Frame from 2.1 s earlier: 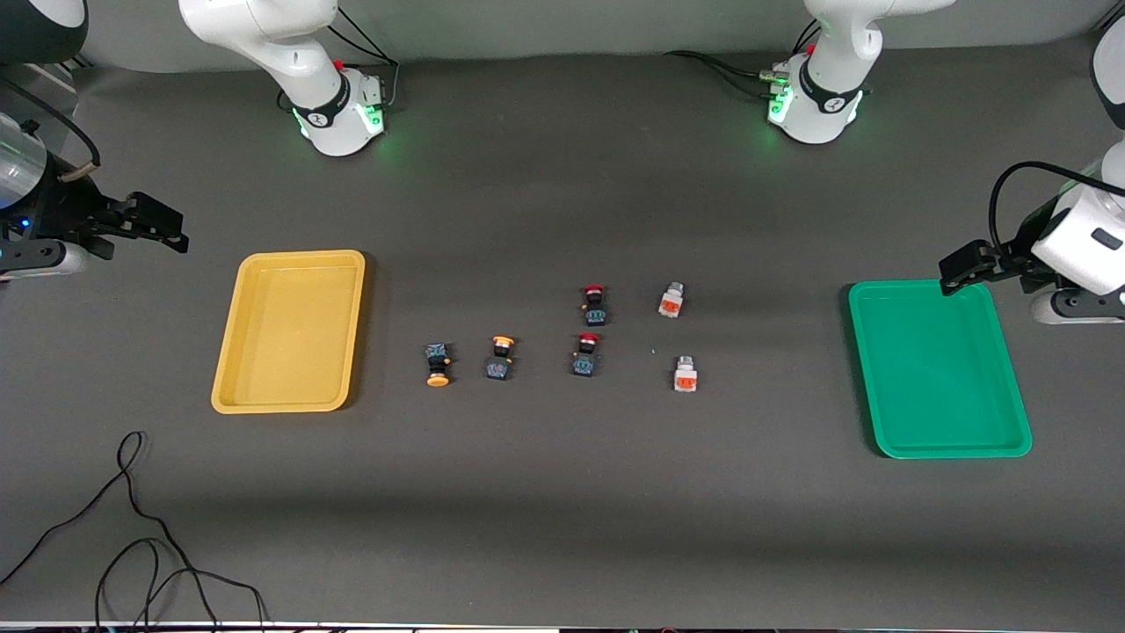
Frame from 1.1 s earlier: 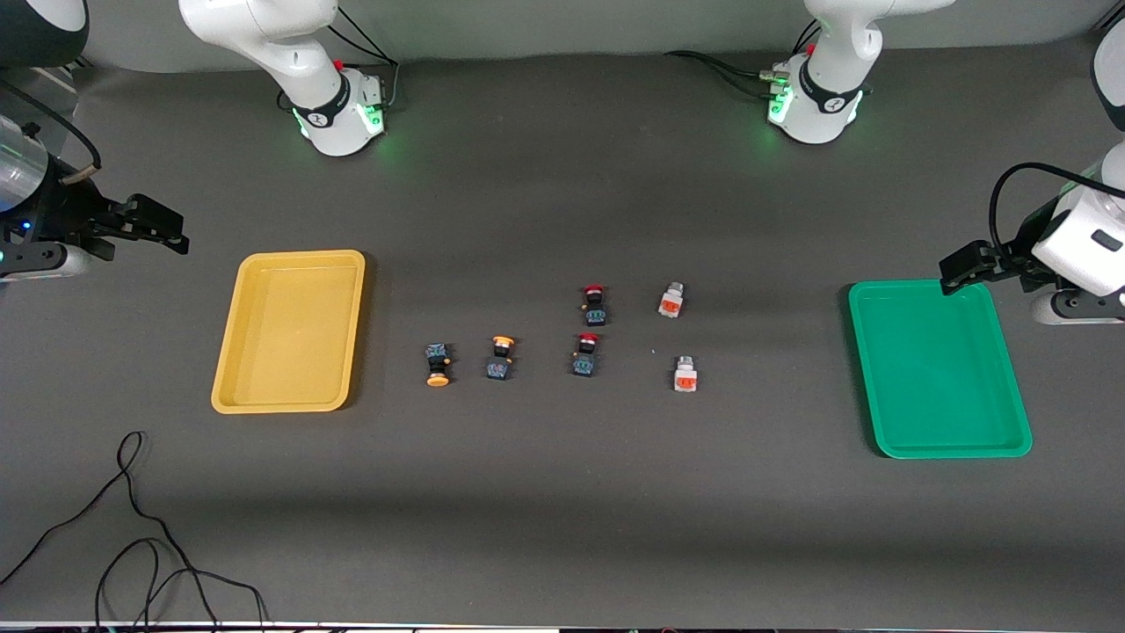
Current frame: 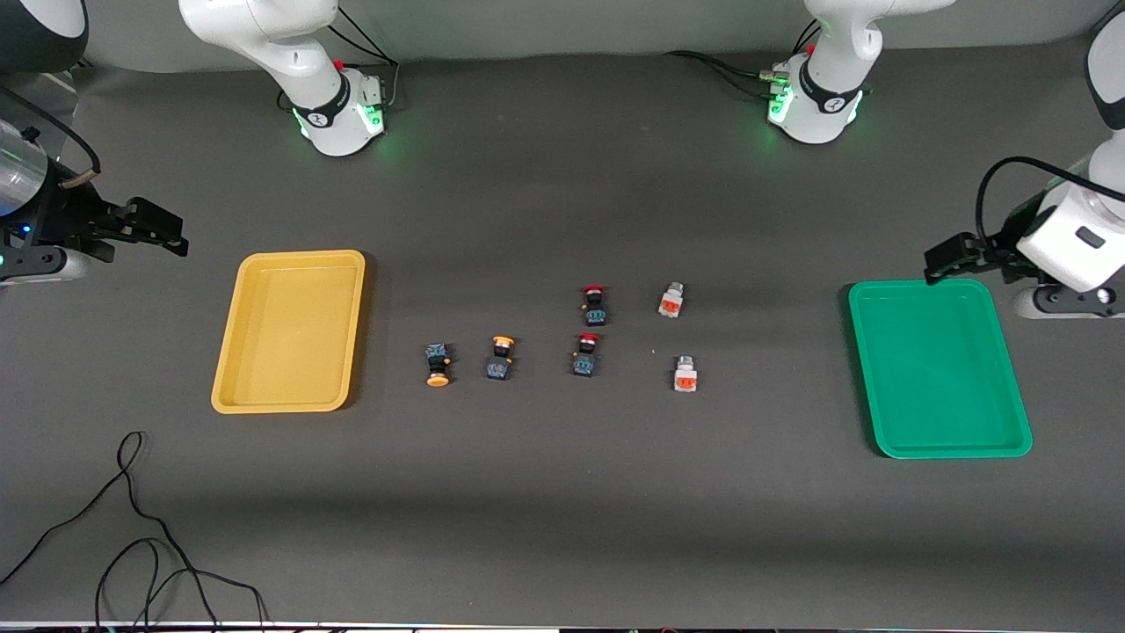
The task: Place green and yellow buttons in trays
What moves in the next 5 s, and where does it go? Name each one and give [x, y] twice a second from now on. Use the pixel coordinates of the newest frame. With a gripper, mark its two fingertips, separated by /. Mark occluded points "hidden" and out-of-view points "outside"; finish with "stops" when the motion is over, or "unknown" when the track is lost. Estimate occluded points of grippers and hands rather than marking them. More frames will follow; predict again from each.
yellow-capped black button: [438, 364] [438, 364] [438, 364] [438, 364] [438, 364] [438, 364] [438, 364] [435, 363] [432, 361] [429, 359] [340, 348]
white and orange button: [672, 301] [672, 301] [672, 301] [672, 301] [672, 301] hidden hidden hidden hidden [903, 295] [901, 328]
robot's left gripper: [933, 279]/[1004, 277] [834, 257]/[902, 257] [692, 208]/[758, 209] [639, 215]/[698, 218] [644, 252]/[695, 256] [642, 289]/[687, 292] [644, 302]/[687, 307] [655, 308]/[675, 311] [705, 306]/[728, 306] [875, 313]/[899, 308] [910, 347]/[932, 343]
robot's right gripper: [116, 256]/[184, 250] [108, 256]/[175, 252] [100, 262]/[167, 256] [128, 264]/[188, 259] [246, 280]/[305, 277] [330, 318]/[380, 319] [389, 344]/[436, 343] [405, 359]/[450, 358] [414, 363]/[446, 362] [417, 366]/[438, 365] [337, 342]/[362, 342]

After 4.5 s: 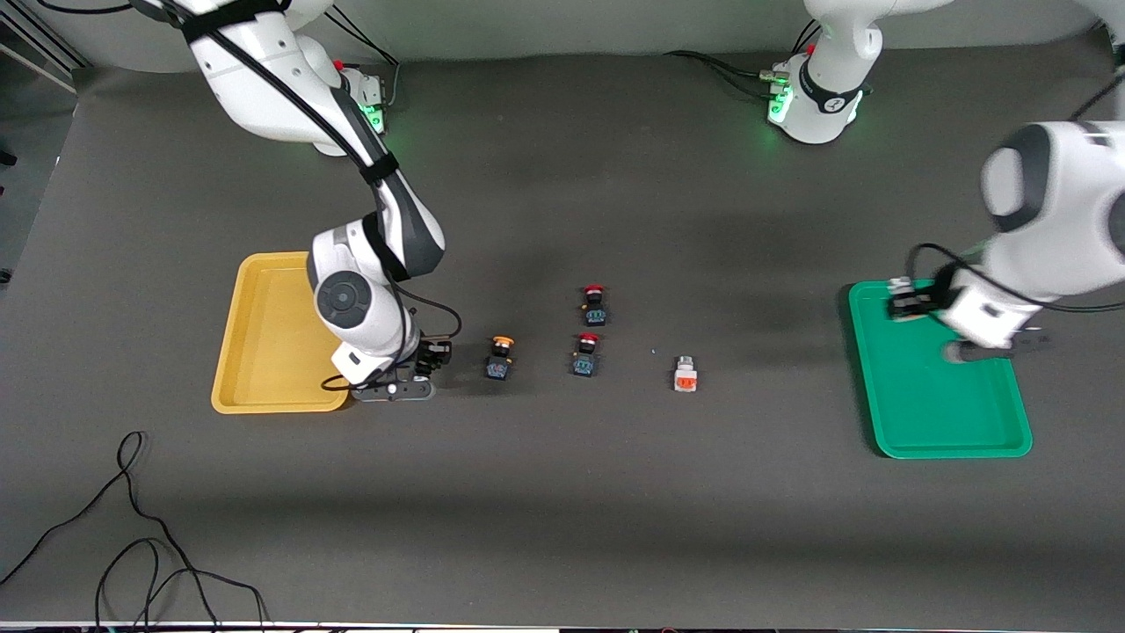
yellow-capped black button: [429, 359] [330, 347] [273, 337] [289, 331] [303, 331] [315, 335] hidden hidden hidden [320, 336] [320, 336]
white and orange button: [903, 295] [900, 332] [899, 356] [900, 359] [900, 360] [900, 360] [900, 360] [900, 360] [900, 360] [900, 360] hidden
robot's left gripper: [892, 313]/[915, 309] [904, 352]/[926, 348] [891, 371]/[919, 366] [949, 382]/[1001, 373] [902, 378]/[962, 377] [721, 344]/[779, 342] [668, 337]/[720, 340] [657, 354]/[704, 355] [664, 380]/[707, 379] [672, 382]/[693, 382] [720, 385]/[742, 383]
robot's right gripper: [414, 364]/[435, 363] [325, 341]/[350, 340] [252, 336]/[275, 332] [275, 333]/[297, 329] [294, 335]/[315, 331] [306, 336]/[334, 331] [300, 339]/[343, 331] [349, 338]/[394, 337] [440, 345]/[485, 351] [468, 360]/[512, 366] [480, 366]/[509, 370]

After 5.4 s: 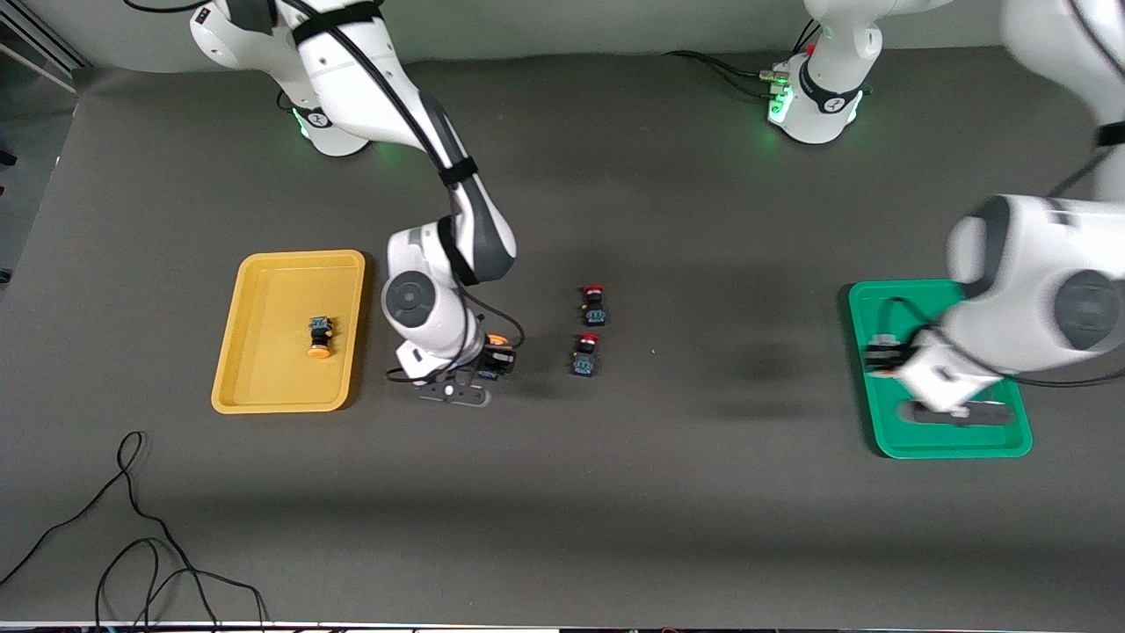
yellow-capped black button: [496, 357] [400, 339] [305, 321] [227, 309] [256, 329] [277, 342] stops
white and orange button: [884, 355] [913, 363] [942, 370] [967, 376] stops
robot's left gripper: [862, 365]/[888, 365] [995, 358]/[1020, 361] [959, 380]/[981, 383] [952, 380]/[997, 384] [1049, 350]/[1117, 355] outside [1041, 232]/outside [963, 261]/[1046, 268] [948, 271]/[1024, 271] stops
robot's right gripper: [482, 368]/[501, 371] [374, 333]/[397, 335] [261, 310]/[283, 309] [222, 327]/[242, 322] [255, 343]/[274, 338] [275, 352]/[293, 347] [257, 358]/[293, 347] [187, 345]/[226, 332] [104, 300]/[154, 289] [86, 259]/[149, 255] [125, 261]/[190, 265]

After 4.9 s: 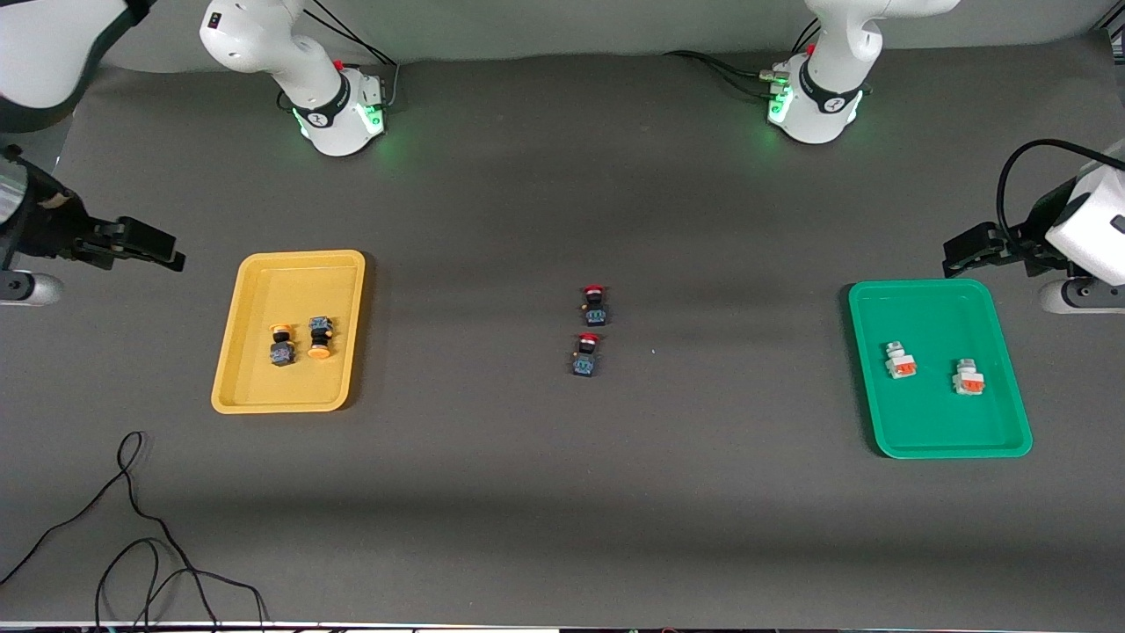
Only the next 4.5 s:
robot's right gripper: [116, 261]/[181, 263] [139, 261]/[204, 267] [161, 271]/[225, 278] [149, 278]/[214, 288] [128, 268]/[192, 275] [110, 263]/[173, 269] [110, 255]/[172, 258] [125, 240]/[189, 242] [115, 244]/[181, 245] [118, 249]/[183, 249]

